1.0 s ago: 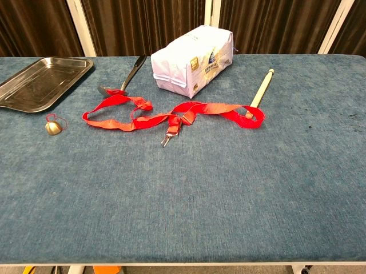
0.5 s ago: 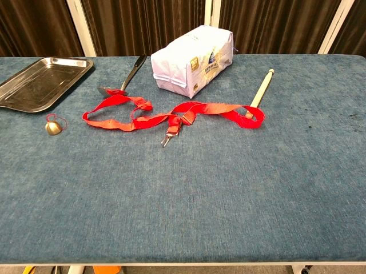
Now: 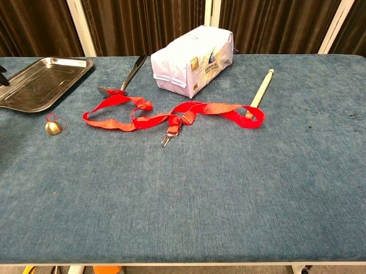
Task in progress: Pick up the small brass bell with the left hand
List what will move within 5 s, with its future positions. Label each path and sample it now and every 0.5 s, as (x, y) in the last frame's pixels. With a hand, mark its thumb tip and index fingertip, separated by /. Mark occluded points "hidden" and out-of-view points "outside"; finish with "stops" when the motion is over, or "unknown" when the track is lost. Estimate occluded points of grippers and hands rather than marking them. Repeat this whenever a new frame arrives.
small brass bell with red string: (54, 127) (54, 127) (54, 127) (54, 127) (54, 127) (54, 127) (54, 127) (54, 127) (54, 127) (54, 125) (17, 87)
left robot hand: (0, 113)/(8, 85) (24, 127)/(41, 99) (35, 128)/(47, 111) (44, 127)/(52, 119) (48, 127)/(53, 120) (49, 126)/(51, 122) (49, 124)/(49, 120) (51, 122)/(50, 119) (53, 122)/(50, 119) (52, 120)/(50, 116) outside

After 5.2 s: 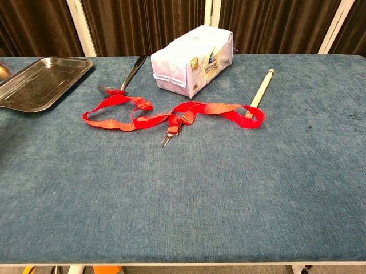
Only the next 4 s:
small brass bell with red string: (2, 72) (16, 98) (0, 80) (7, 89) (17, 118) hidden (24, 129) (39, 138) (45, 142)
left robot hand: outside (11, 90)/(10, 86) outside (0, 82)/(0, 77) (11, 111)/(9, 108) outside (21, 124)/(19, 121) (35, 134)/(33, 131) (41, 139)/(39, 135)

